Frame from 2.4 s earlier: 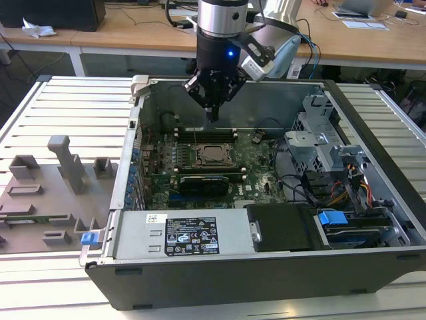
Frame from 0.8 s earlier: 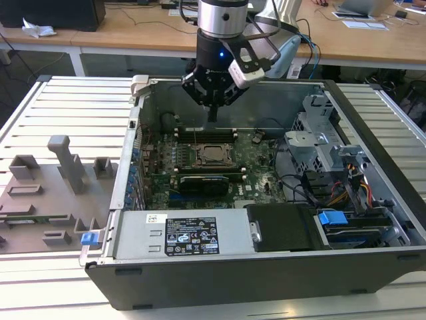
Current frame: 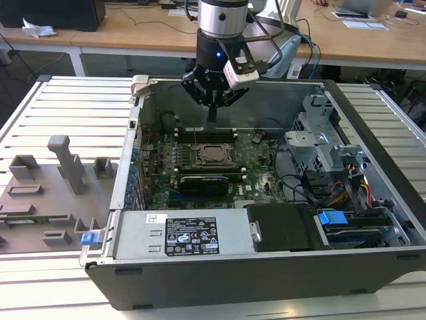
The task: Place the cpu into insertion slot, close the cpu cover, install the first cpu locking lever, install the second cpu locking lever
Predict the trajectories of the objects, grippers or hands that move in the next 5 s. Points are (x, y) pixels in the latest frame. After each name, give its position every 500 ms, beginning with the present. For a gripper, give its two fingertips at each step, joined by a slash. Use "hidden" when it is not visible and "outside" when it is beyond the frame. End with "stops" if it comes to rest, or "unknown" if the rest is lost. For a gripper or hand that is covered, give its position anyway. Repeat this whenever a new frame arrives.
metal cpu locking lever: (195, 133) (195, 133) (195, 133) (195, 133) (195, 133) (195, 133) (196, 133) (199, 134) (205, 137) (209, 139) (209, 139)
gripper: (212, 121)/(212, 121) (210, 121)/(210, 121) (201, 125)/(200, 125) (195, 125)/(194, 125) (190, 123)/(189, 123) (189, 122)/(188, 122) (191, 123)/(191, 123) (196, 123)/(196, 123) stops

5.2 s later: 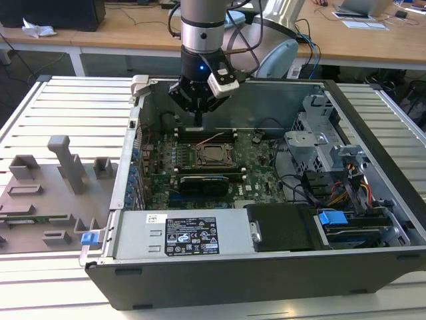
gripper: (198, 126)/(198, 126) (198, 131)/(198, 131) (201, 135)/(201, 135) (204, 139)/(204, 139) (209, 140)/(209, 140) (214, 141)/(213, 141) (217, 143)/(217, 143) (218, 144)/(218, 144) (219, 144)/(219, 144) (220, 141)/(219, 141) (220, 148)/(220, 148)

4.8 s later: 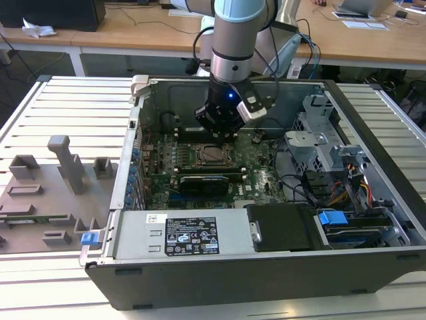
gripper: (220, 145)/(220, 145) (221, 152)/(221, 152) (222, 158)/(221, 158) (222, 154)/(222, 154) (223, 149)/(223, 149) (224, 141)/(224, 141) (225, 135)/(224, 135) (226, 126)/(226, 126) (226, 122)/(226, 122) stops

